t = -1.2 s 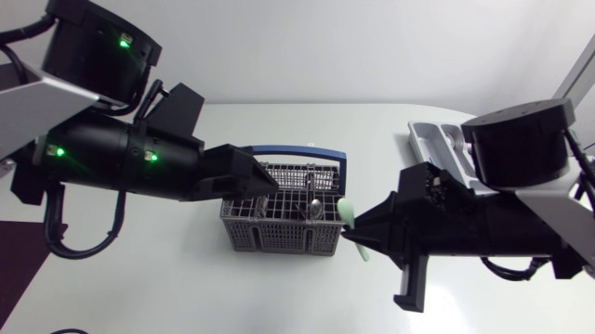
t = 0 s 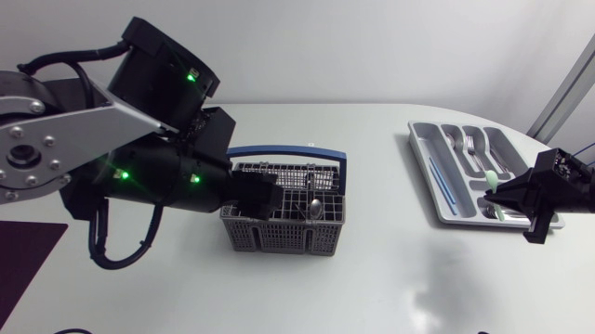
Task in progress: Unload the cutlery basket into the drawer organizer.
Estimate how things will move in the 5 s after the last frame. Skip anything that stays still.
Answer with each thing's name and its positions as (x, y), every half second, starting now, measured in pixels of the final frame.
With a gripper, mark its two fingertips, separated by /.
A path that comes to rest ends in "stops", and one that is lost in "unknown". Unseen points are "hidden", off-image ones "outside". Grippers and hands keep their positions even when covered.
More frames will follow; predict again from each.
light green plastic spoon: (495, 193) (509, 197) (518, 199) (511, 206) (505, 212) (505, 212) hidden hidden hidden hidden hidden
robot's left gripper: (245, 205)/(281, 212) (240, 205)/(276, 213) (238, 207)/(275, 216) (237, 208)/(274, 217) (235, 211)/(271, 222) (225, 214)/(264, 224) (233, 210)/(271, 217) (235, 208)/(274, 213) (242, 202)/(273, 207) (252, 206)/(291, 214) (241, 208)/(289, 219)
robot's right gripper: (482, 199)/(483, 197) (500, 203)/(500, 201) (508, 206)/(509, 199) (503, 210)/(508, 190) (470, 200)/(478, 176) (433, 205)/(442, 177) (406, 221)/(415, 191) (386, 237)/(394, 205) (385, 244)/(393, 212) (385, 250)/(392, 217) (385, 255)/(392, 222)

